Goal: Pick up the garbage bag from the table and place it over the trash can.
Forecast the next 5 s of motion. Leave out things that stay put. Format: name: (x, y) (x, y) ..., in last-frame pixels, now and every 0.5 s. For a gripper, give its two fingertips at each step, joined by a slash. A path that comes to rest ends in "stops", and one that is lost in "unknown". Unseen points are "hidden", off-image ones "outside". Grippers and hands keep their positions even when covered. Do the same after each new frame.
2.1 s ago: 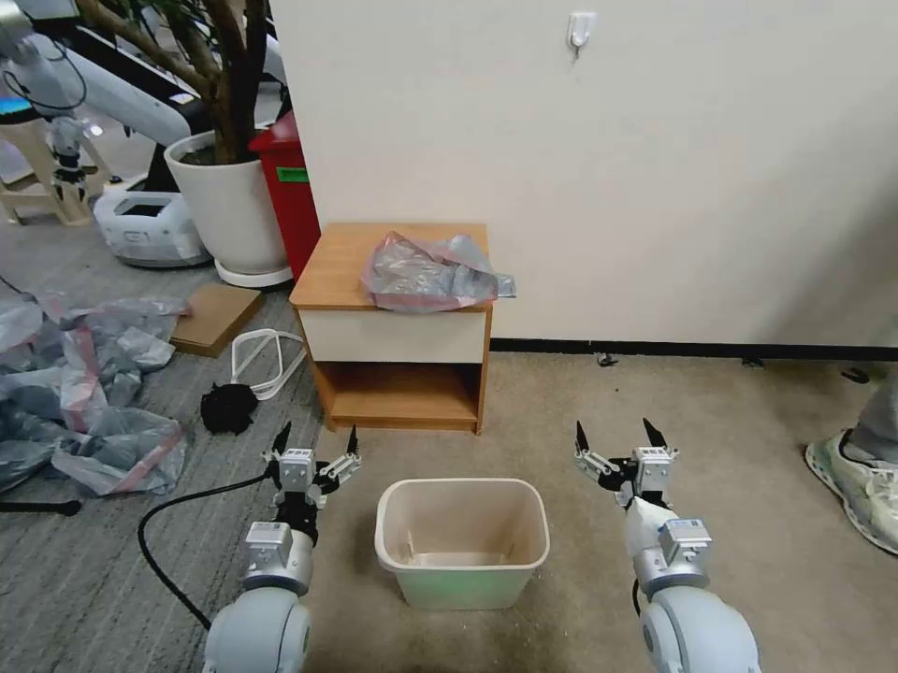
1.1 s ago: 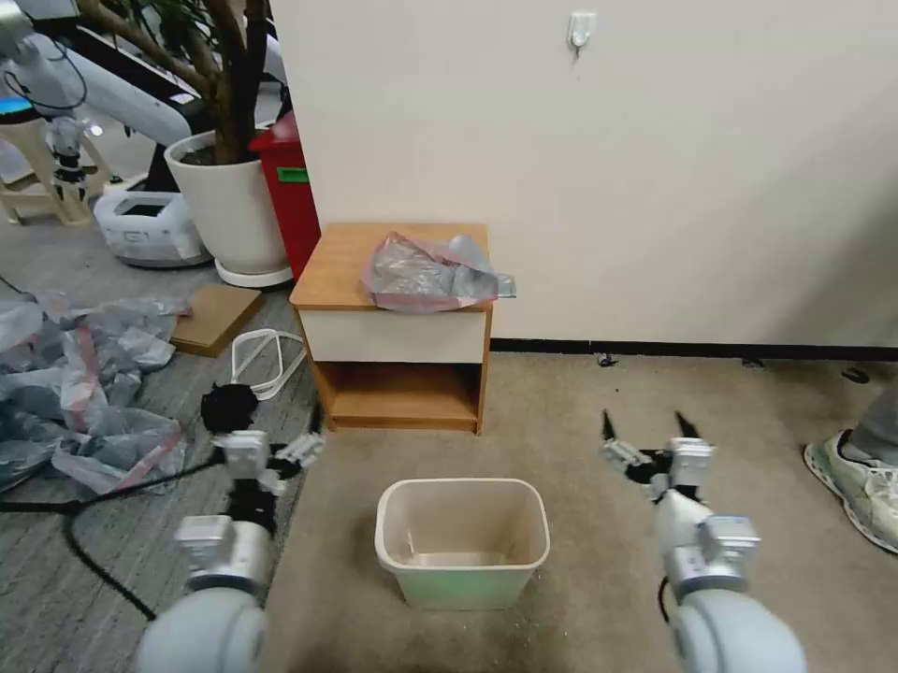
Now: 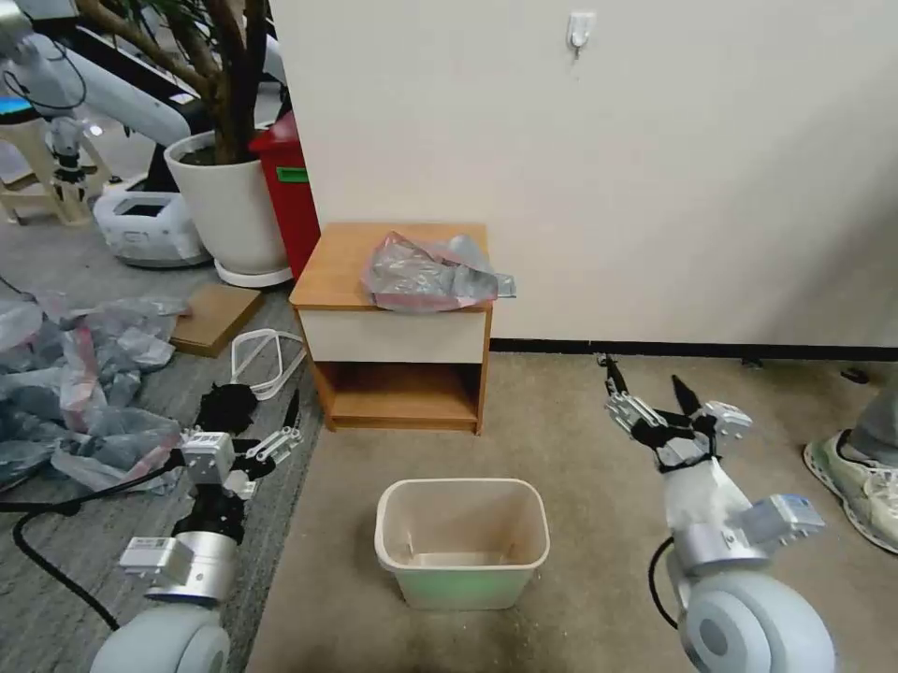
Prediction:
robot's left gripper: (222, 395)/(297, 395) (213, 402)/(288, 401) (200, 409)/(274, 405) (177, 423)/(254, 416) (161, 429)/(241, 421) (164, 434)/(243, 426) (161, 436)/(240, 427) (160, 440)/(240, 432) (161, 441)/(241, 435) stops
robot's right gripper: (673, 378)/(611, 362) (598, 382)/(567, 344) (553, 354)/(540, 306) (530, 328)/(523, 279) (518, 322)/(510, 276) (506, 314)/(497, 269) (502, 301)/(493, 260) (501, 292)/(496, 270) (505, 291)/(500, 268) (504, 292)/(500, 272) (502, 286)/(501, 281)

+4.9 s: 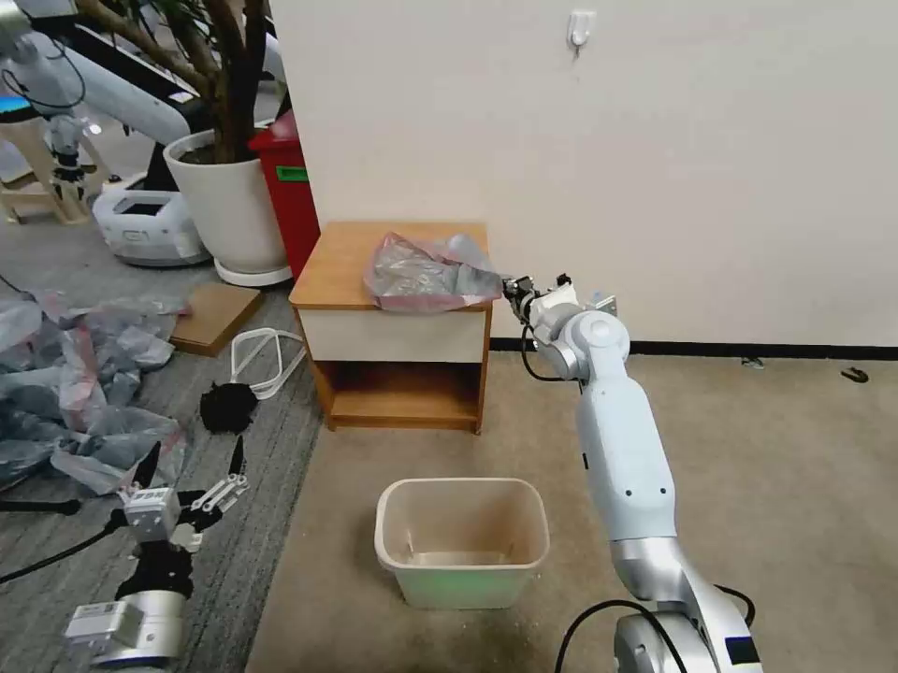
gray garbage bag with pink drawstring: (434, 273) (427, 283) (421, 293) (413, 388) (397, 505) (387, 526) stops
robot's left gripper: (160, 447)/(241, 440) (160, 448)/(241, 441) (163, 444)/(242, 438) (174, 430)/(251, 426) (180, 427)/(255, 422) (183, 427)/(258, 423) (196, 425)/(269, 421) (217, 425)/(288, 426) (298, 445)/(360, 462) (309, 495)/(369, 515) (294, 500)/(356, 504)
robot's right gripper: (502, 287)/(501, 281) (502, 286)/(502, 286) (497, 299)/(497, 299) (494, 361)/(494, 360) (460, 487)/(460, 487) (473, 493)/(473, 493) (490, 508)/(477, 503) (554, 473)/(507, 466) (575, 438)/(513, 439) (586, 429)/(523, 428) (580, 432)/(519, 429)

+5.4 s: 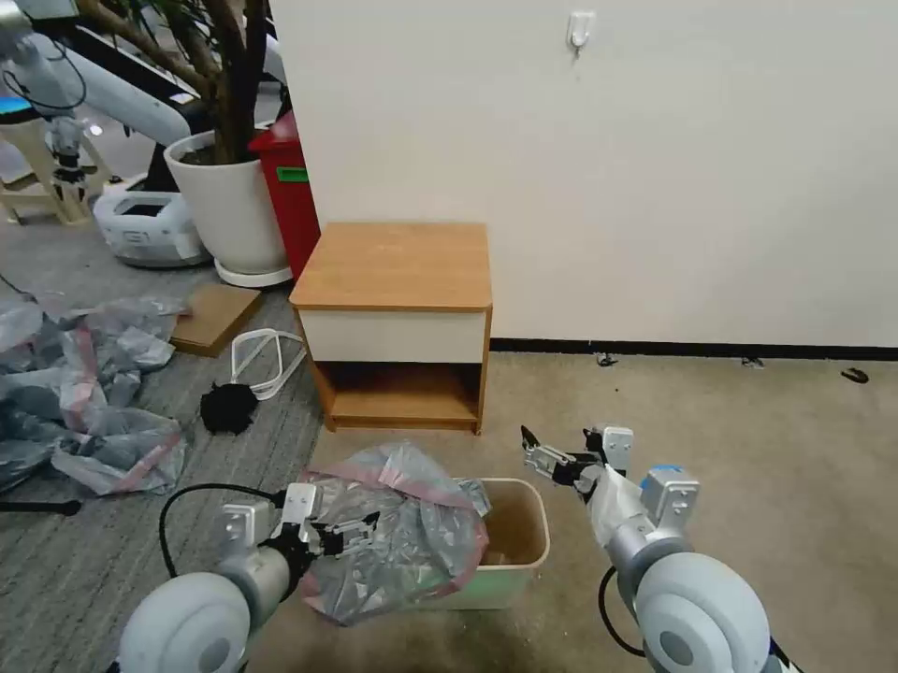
gray garbage bag with pink drawstring: (390, 531) (391, 530) (397, 528) (402, 529) (406, 530) (409, 528) (415, 524) (418, 522) (422, 523) (422, 522) (414, 489)
light green trash can: (462, 543) (462, 543) (462, 543) (462, 543) (462, 543) (462, 543) (462, 543) (462, 543) (464, 545) (463, 547) (457, 509)
robot's left gripper: (319, 512)/(378, 515) (327, 514)/(382, 515) (337, 504)/(393, 506) (345, 507)/(401, 510) (346, 509)/(401, 514) (352, 518)/(404, 523) (361, 526)/(406, 528) (369, 526)/(410, 527) (383, 527)/(403, 527) (394, 523)/(396, 522) (389, 488)/(391, 488)
robot's right gripper: (585, 432)/(524, 428) (589, 432)/(529, 426) (592, 431)/(534, 424) (596, 432)/(540, 424) (595, 432)/(539, 424) (594, 431)/(542, 423) (591, 429)/(547, 421) (594, 429)/(551, 421) (593, 430)/(555, 423) (595, 426)/(557, 420) (556, 393)/(504, 412)

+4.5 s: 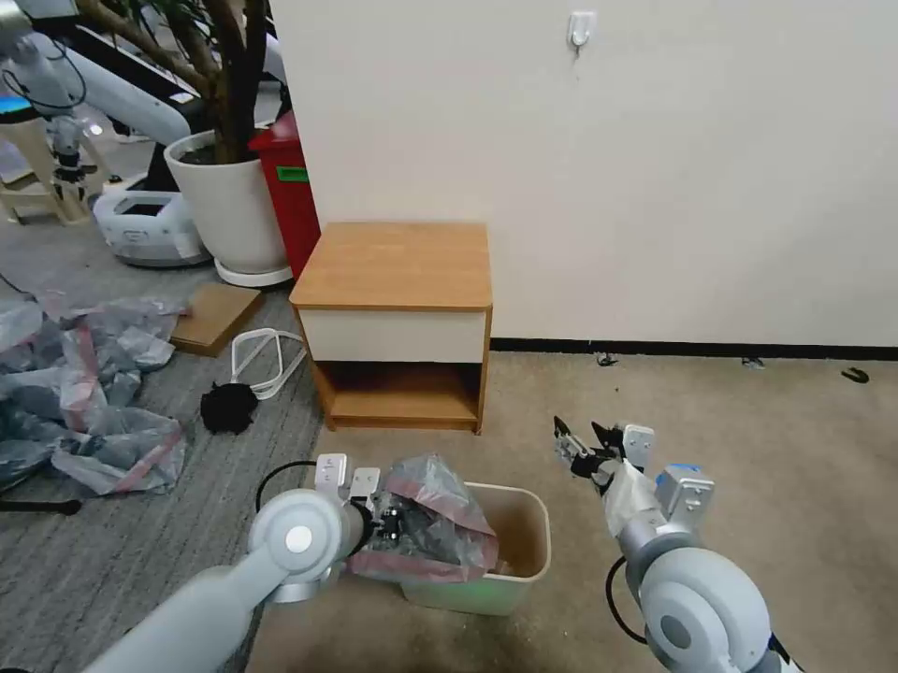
gray garbage bag with pink drawstring: (422, 522) (414, 489) (414, 485) (422, 483) (427, 484) (430, 484) (432, 484) (435, 488) (441, 487) (450, 481) (458, 484)
light green trash can: (463, 547) (457, 509) (457, 503) (468, 502) (474, 502) (478, 502) (481, 503) (480, 509) stops
robot's left gripper: (394, 523)/(396, 522) (389, 488)/(391, 488) (390, 480)/(393, 480) (399, 476)/(401, 476) (403, 475)/(405, 475) (405, 475)/(408, 475) (408, 475)/(411, 475) (408, 481)/(411, 481) (403, 485)/(406, 485) (414, 483)/(417, 483) (417, 482)/(419, 483)
robot's right gripper: (595, 426)/(557, 420) (556, 393)/(504, 412) (492, 439)/(455, 482) (496, 456)/(465, 497) (502, 463)/(477, 496) (505, 461)/(481, 492) (501, 462)/(479, 488) (491, 468)/(488, 472) (495, 454)/(495, 454) (512, 446)/(512, 446) (536, 448)/(536, 448)

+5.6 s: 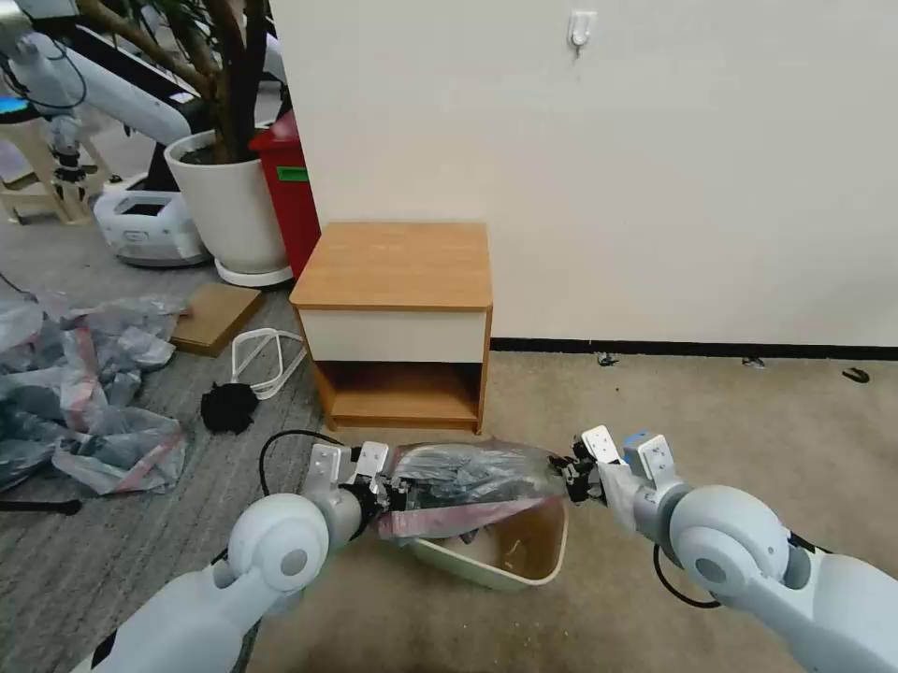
gray garbage bag with pink drawstring: (467, 488) (470, 487) (460, 471) (458, 460) (455, 450) (451, 441) (452, 430) (453, 414) (453, 411) (458, 415) (468, 414)
light green trash can: (480, 517) (469, 510) (456, 489) (454, 476) (452, 463) (450, 453) (451, 441) (446, 422) (448, 419) (455, 421) (463, 420)
robot's left gripper: (410, 480)/(412, 481) (400, 471)/(402, 471) (390, 448)/(393, 448) (393, 431)/(395, 431) (386, 427)/(388, 427) (386, 423)/(388, 423) (388, 415)/(390, 415) (381, 399)/(383, 399) (384, 398)/(386, 398) (396, 400)/(398, 400) (404, 398)/(406, 397)
robot's right gripper: (553, 459)/(553, 459) (558, 462)/(558, 462) (558, 464)/(558, 464) (548, 470)/(548, 470) (550, 470)/(550, 470) (561, 465)/(549, 468) (565, 469)/(538, 477) (565, 459)/(552, 462) (541, 441)/(512, 418) (517, 448)/(492, 416) (526, 452)/(500, 421)

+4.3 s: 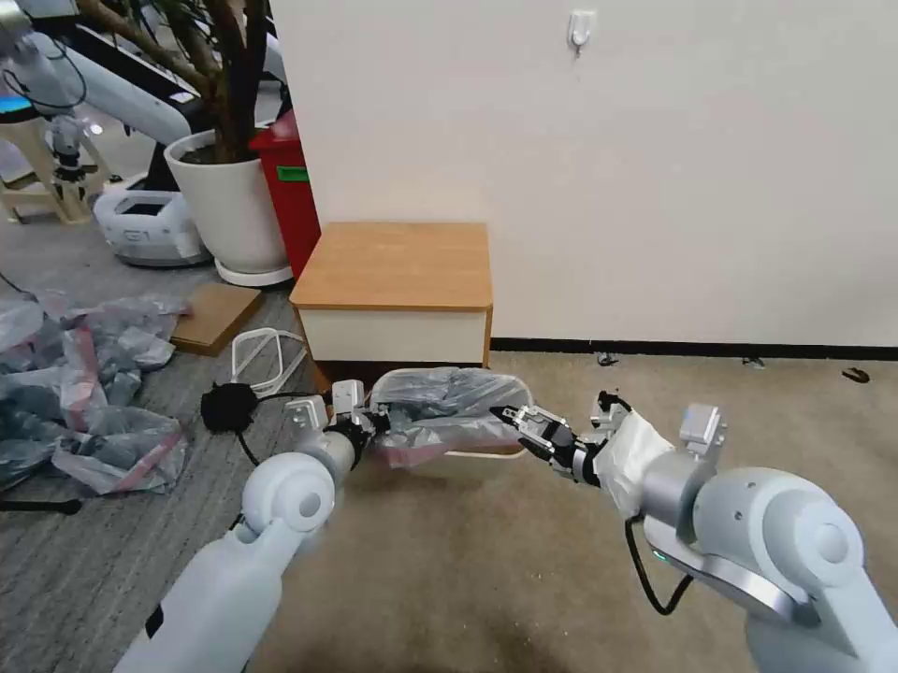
gray garbage bag with pink drawstring: (455, 415) (464, 414) (473, 413) (483, 412) (487, 411) (492, 410) (491, 406) (489, 402) (487, 399) (480, 400) (463, 401)
light green trash can: (452, 422) (460, 421) (468, 419) (476, 418) (482, 416) (486, 413) (484, 411) (479, 408) (474, 404) (466, 402) (453, 398)
robot's left gripper: (389, 400)/(391, 400) (402, 399)/(404, 399) (405, 396)/(407, 396) (411, 395)/(413, 394) (415, 392)/(417, 392) (420, 392)/(422, 391) (416, 391)/(418, 391) (409, 378)/(410, 378) (407, 385)/(408, 385) (405, 389)/(407, 388) (389, 385)/(391, 385)
robot's right gripper: (522, 443)/(494, 412) (522, 451)/(497, 420) (528, 450)/(502, 420) (527, 450)/(502, 421) (523, 445)/(500, 418) (519, 441)/(507, 428) (517, 436)/(516, 436) (523, 450)/(523, 450) (533, 451)/(533, 451) (535, 455)/(535, 455) (546, 479)/(526, 465)

